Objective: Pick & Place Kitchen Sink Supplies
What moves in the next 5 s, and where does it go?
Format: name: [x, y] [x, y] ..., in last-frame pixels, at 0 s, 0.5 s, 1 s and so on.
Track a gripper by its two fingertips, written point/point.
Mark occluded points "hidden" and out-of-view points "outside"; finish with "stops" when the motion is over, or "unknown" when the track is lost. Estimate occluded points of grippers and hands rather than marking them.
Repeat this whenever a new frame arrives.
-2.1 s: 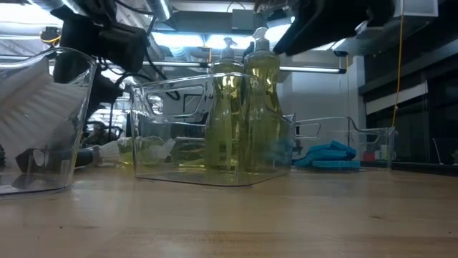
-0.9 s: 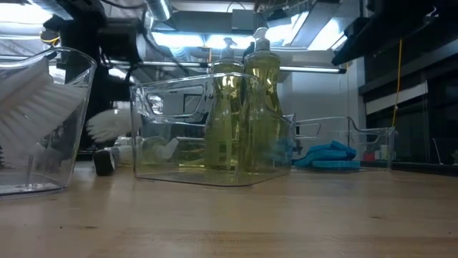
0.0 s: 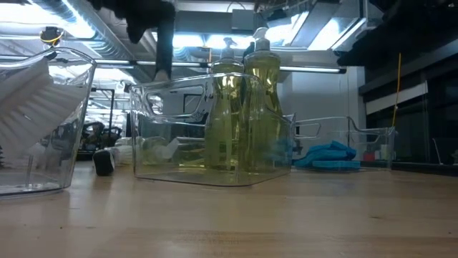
white dish brush with dark handle: [163, 52] [168, 6] hidden [86, 9] [69, 47] [71, 52] [68, 57] [47, 56] [42, 60] [37, 64] [37, 64]
robot's left gripper: [175, 21]/[175, 13] outside outside [31, 25]/[26, 5] outside outside [1, 100]/[1, 82] outside outside outside outside

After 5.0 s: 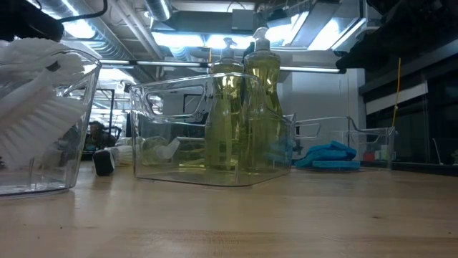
white scrub brush with black grip: [112, 158] [112, 158] [112, 158] [112, 158] [110, 158] [105, 159] [105, 159] [105, 159] [105, 159] [104, 159] [92, 160]
yellow soap bottle: [145, 151] [145, 151] [145, 151] [145, 151] [146, 151] [149, 151] [148, 151] [148, 151] [149, 151] [143, 151] [128, 150]
robot's left gripper: outside [83, 106]/[83, 106] [135, 118]/[135, 118] [113, 149]/[114, 149] [116, 150]/[131, 147] [159, 140]/[173, 133] [174, 133]/[184, 125] [180, 128]/[178, 129] [179, 144]/[173, 149] [177, 161]/[169, 168] [170, 161]/[166, 165]
robot's right gripper: [350, 56]/[337, 68] [350, 56]/[336, 67] [357, 73]/[344, 83] [358, 72]/[345, 84] [359, 73]/[345, 84] [359, 73]/[345, 84] stops

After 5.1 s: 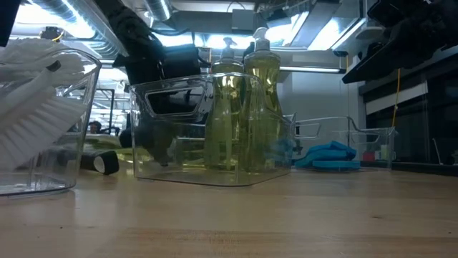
white scrub brush with black grip: [89, 160] [80, 161] stops
yellow soap bottle: [125, 149] [119, 133] [139, 107] [164, 72] [195, 43] [237, 59] [253, 81] [255, 97] [254, 99] [249, 101] [235, 101]
robot's left gripper: [169, 159]/[166, 164] [168, 122]/[167, 125] [184, 62]/[185, 61] outside outside outside outside [277, 20]/[281, 11] [269, 27]/[275, 19] [254, 38]/[262, 27] [234, 36]/[240, 26]

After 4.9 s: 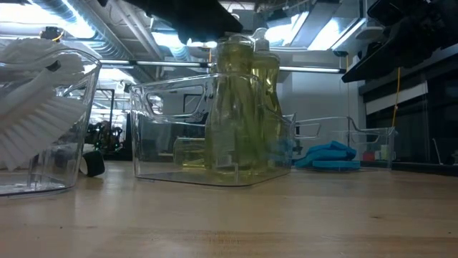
yellow soap bottle: [236, 101] [233, 101] [232, 98] [234, 97] [241, 97] [251, 97] [260, 97] stops
robot's left gripper: [235, 38]/[241, 29] [231, 40]/[237, 32] [216, 38]/[220, 29] [207, 45]/[210, 35] [204, 84]/[204, 79] [226, 90]/[226, 90] [234, 98]/[234, 98] [211, 86]/[211, 86] [189, 111]/[189, 111] [200, 104]/[201, 104] [206, 102]/[210, 102]

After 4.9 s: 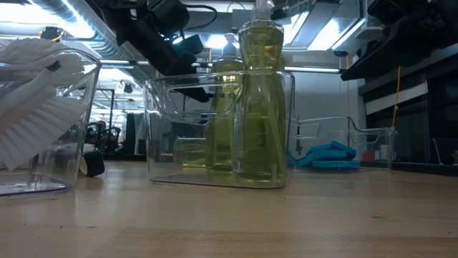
yellow soap bottle: [200, 153] [200, 153] [200, 153] [200, 153] [200, 153] [190, 152] [173, 152] [156, 151] [150, 150] stops
robot's left gripper: [205, 100]/[208, 100] [202, 122]/[206, 126] [207, 117]/[208, 121] [209, 116]/[208, 118] [204, 137]/[204, 140] [202, 147]/[203, 150] [182, 151]/[188, 153] [133, 140]/[140, 144] [141, 123]/[148, 124] [166, 118]/[172, 120] [165, 136]/[176, 142]
robot's right gripper: [355, 73]/[342, 80] [357, 75]/[343, 83] [357, 76]/[343, 82] [357, 76]/[343, 83] [357, 76]/[343, 83] [357, 76]/[343, 82] [357, 77]/[343, 83] [358, 83]/[344, 88] [357, 86]/[343, 91] [352, 76]/[338, 83] [352, 76]/[338, 83]

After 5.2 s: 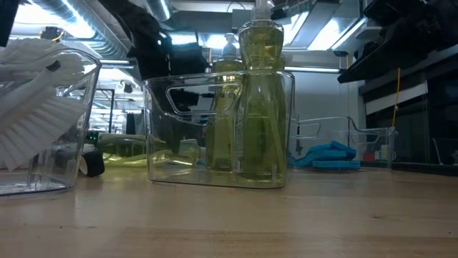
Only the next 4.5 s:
white scrub brush with black grip: [79, 161] [78, 161] [72, 160] [70, 159] [74, 160] stops
yellow soap bottle: [150, 150] [145, 149] [141, 137] [147, 102] [160, 59] [174, 32] [213, 18] [228, 20] [217, 26] [203, 36]
robot's left gripper: [166, 146]/[176, 152] [162, 158]/[169, 162] [155, 149]/[160, 152] [159, 102]/[166, 103] [182, 48]/[193, 46] [196, 21]/[208, 16] outside outside outside [219, 14]/outside
robot's right gripper: [352, 76]/[338, 83] [352, 76]/[338, 83] [352, 76]/[338, 83] [352, 76]/[338, 83] [351, 75]/[338, 82] [349, 70]/[336, 79] [349, 61]/[336, 74] [352, 58]/[337, 72] stops

